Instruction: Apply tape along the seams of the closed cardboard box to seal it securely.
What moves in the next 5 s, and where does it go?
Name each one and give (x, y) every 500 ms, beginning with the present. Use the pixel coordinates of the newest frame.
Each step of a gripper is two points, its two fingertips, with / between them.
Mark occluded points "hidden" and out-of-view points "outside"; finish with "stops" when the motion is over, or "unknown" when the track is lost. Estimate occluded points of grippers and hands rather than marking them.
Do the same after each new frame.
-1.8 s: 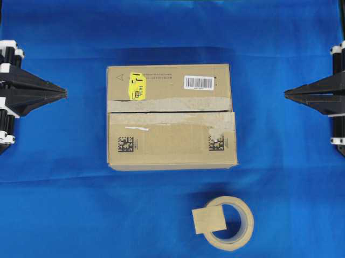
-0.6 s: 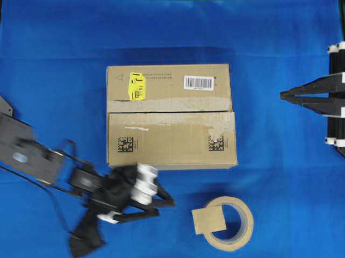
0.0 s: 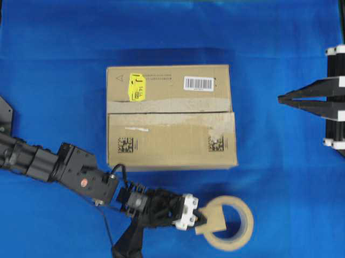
piece of tan tape: (210, 219) (211, 221) (206, 224) (212, 199) (187, 127) (175, 114) (171, 112) (170, 112) stops
robot's left gripper: (208, 225)/(191, 224) (200, 218)/(198, 218) (200, 221)/(199, 221) (206, 198)/(205, 198) (184, 127)/(183, 128) (171, 110)/(170, 110) (166, 108)/(164, 109) (164, 108)/(163, 108) stops
robot's right gripper: (285, 103)/(285, 97) (279, 105)/(279, 100) (279, 106)/(279, 100) (277, 107)/(276, 101) (271, 109)/(271, 104) (269, 110)/(269, 104) (259, 113)/(259, 108) (216, 101)/(216, 96) (175, 97)/(175, 90) (171, 112)/(172, 94) (168, 118)/(169, 101)

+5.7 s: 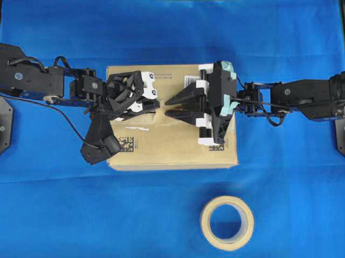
robot's left gripper: (161, 108)/(159, 109) (171, 102)/(151, 111) (175, 104)/(154, 112) (170, 106)/(146, 112) (167, 105)/(144, 111) (164, 103)/(140, 108) (162, 103)/(138, 108) (162, 96)/(147, 115) (157, 105)/(156, 111) (164, 107)/(163, 110) (167, 111)/(167, 114)
robot's right gripper: (168, 118)/(169, 101) (168, 118)/(169, 101) (168, 119)/(169, 102) (168, 119)/(169, 102) (168, 119)/(169, 102) (168, 119)/(169, 103) (168, 120)/(169, 103) (169, 121)/(170, 104) (169, 107)/(169, 103) (163, 103)/(163, 100) (158, 105)/(158, 101)

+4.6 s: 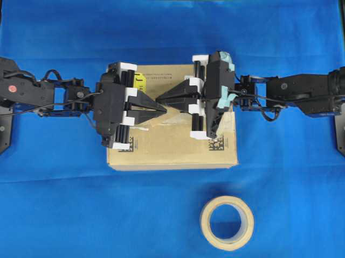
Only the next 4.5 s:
robot's left gripper: (166, 109)/(166, 111) (166, 110)/(166, 113) (152, 106)/(152, 108) (158, 110)/(158, 112) (163, 125)/(163, 127) (164, 121)/(164, 123) (148, 110)/(148, 112) (140, 109)/(140, 112) (106, 97)/(106, 99) (46, 99)/(46, 102)
robot's right gripper: (160, 102)/(160, 98) (158, 106)/(159, 102) (170, 109)/(170, 105) (173, 107)/(174, 103) (156, 113)/(156, 109) (155, 117)/(155, 113) (163, 119)/(163, 115) (182, 117)/(183, 113) (215, 103)/(215, 99) (296, 101)/(296, 96)

